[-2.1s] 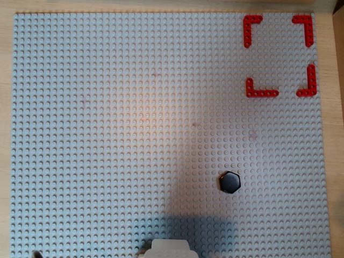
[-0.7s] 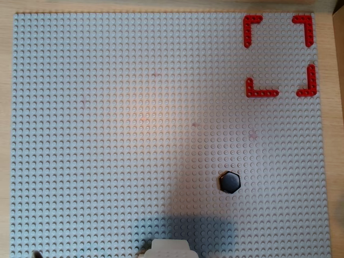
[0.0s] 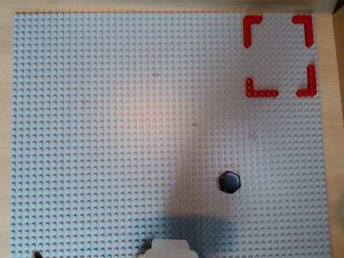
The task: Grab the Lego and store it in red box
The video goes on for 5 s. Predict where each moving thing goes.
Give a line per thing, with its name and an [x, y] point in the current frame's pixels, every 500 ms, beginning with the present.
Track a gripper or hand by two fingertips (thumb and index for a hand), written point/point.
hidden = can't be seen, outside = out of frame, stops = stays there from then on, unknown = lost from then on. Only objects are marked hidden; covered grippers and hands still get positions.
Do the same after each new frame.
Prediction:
black hexagonal Lego piece: [230, 182] [230, 182] [230, 182] [224, 171] [115, 108] [88, 94] stops
human hand: outside outside [32, 182]/[70, 165] [139, 151]/[191, 158] [32, 142]/[91, 105] outside outside outside outside outside outside

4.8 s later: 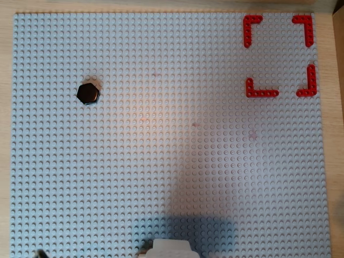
white robot gripper: outside outside outside [119, 215]/[130, 212] [116, 191]/[127, 188] [111, 150]/[121, 148] [105, 110]/[116, 107] [96, 96]/[107, 93] [88, 97]/[99, 94] [84, 94]/[100, 91] [78, 91]/[105, 87]

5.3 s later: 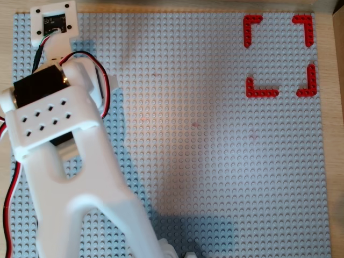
white robot gripper: [72, 92]/[110, 87] [72, 95]/[109, 90] [72, 94]/[106, 89] [75, 96]/[102, 91] [77, 100]/[103, 96] [79, 104]/[104, 100] [76, 107]/[104, 103] [72, 109]/[103, 106] [70, 111]/[103, 108] [71, 113]/[105, 113] [71, 111]/[99, 110]

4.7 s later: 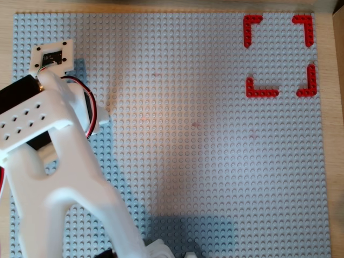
white robot gripper: [72, 114]/[107, 115] [71, 109]/[94, 106] [89, 108]/[117, 103] [183, 87]/[210, 90] [259, 70]/[284, 79] [259, 66]/[283, 74] [256, 71]/[282, 80] [242, 113]/[280, 125] outside outside outside

